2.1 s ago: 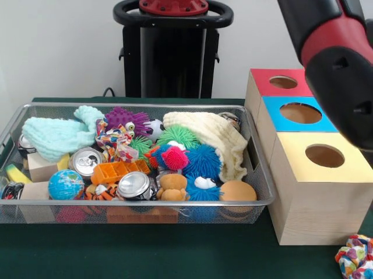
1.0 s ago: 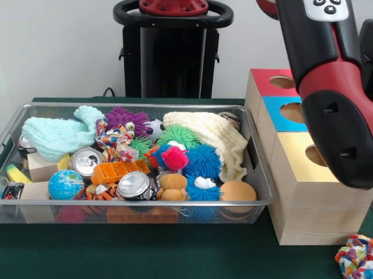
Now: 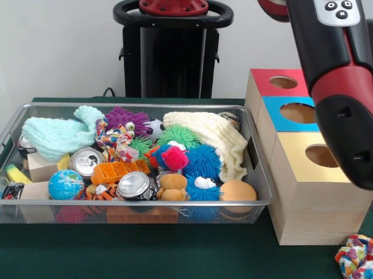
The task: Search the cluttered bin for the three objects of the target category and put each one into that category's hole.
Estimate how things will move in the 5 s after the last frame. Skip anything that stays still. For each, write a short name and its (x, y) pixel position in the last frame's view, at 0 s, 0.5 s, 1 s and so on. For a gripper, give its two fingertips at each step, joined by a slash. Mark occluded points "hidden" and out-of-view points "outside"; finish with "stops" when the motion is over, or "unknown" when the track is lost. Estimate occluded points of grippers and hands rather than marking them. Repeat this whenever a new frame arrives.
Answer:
crumpled multicolored polka-dot paper: (358, 259) (358, 259) (358, 259) (358, 259) (358, 259) (358, 259) (358, 259) (358, 259) (359, 259) (361, 263) (362, 269)
gripper: outside outside outside outside outside outside outside outside outside outside/(367, 271) outside

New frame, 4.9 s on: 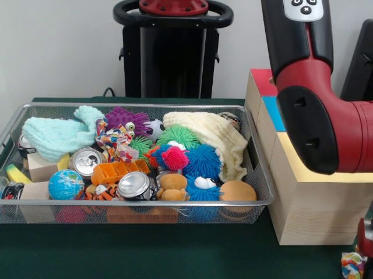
crumpled multicolored polka-dot paper: (362, 268) (364, 271) (367, 272) (371, 273) (372, 273) (372, 273) (371, 273) hidden hidden hidden hidden

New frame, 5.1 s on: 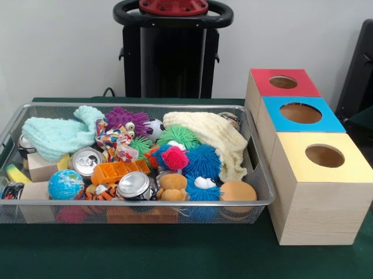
crumpled multicolored polka-dot paper: hidden hidden hidden hidden hidden hidden hidden hidden hidden (371, 112) (372, 98)

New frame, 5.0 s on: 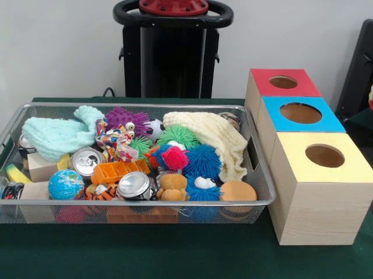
crumpled multicolored polka-dot paper: (372, 98) hidden hidden hidden (364, 65) (364, 77) (361, 98) (354, 114) (346, 127) (338, 137) (334, 146)
gripper: outside outside outside outside outside outside (371, 70)/(371, 70) (363, 85)/(363, 85) (354, 101)/(354, 101) (344, 113)/(344, 113) (339, 122)/(339, 122)

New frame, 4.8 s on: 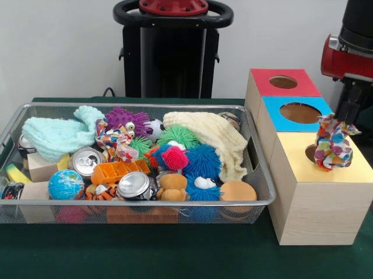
crumpled multicolored polka-dot paper: (334, 143) (333, 150) (335, 151) (340, 151) stops
gripper: (340, 118)/(340, 118) (340, 126)/(340, 126) (344, 128)/(344, 128) (346, 130)/(342, 129) (359, 134)/(331, 128) (359, 134)/(331, 128) (359, 134)/(331, 128) (359, 134)/(331, 128) (347, 129)/(347, 129) stops

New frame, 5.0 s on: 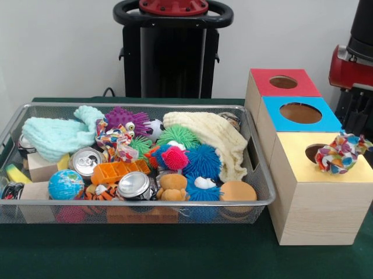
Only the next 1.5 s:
crumpled multicolored polka-dot paper: (342, 153) (343, 158) (346, 164) (349, 167)
gripper: (347, 130)/(347, 130) (341, 143)/(341, 143) (341, 165)/(341, 165) (349, 170)/(349, 170)

